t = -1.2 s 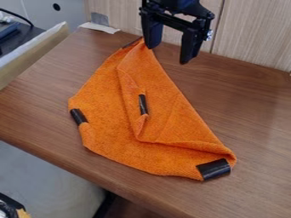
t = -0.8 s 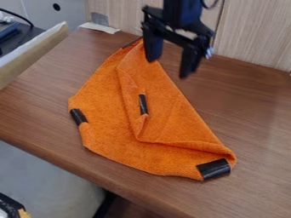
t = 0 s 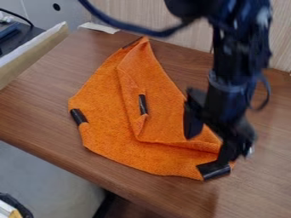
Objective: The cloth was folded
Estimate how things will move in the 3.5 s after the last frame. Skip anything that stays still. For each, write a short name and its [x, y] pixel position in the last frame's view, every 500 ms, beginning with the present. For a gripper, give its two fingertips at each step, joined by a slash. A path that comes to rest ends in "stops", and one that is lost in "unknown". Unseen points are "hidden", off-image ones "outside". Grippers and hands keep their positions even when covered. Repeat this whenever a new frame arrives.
orange cloth: [142, 118] [142, 118] [141, 119] [139, 117] [134, 108] [131, 103] [129, 101] [129, 100]
black robot gripper: [190, 139]/[221, 165] [191, 156]/[217, 182] [195, 161]/[210, 175] [194, 156]/[201, 160] [173, 108]/[179, 111] [153, 89]/[158, 91] [132, 88]/[137, 91] [126, 87]/[137, 92]

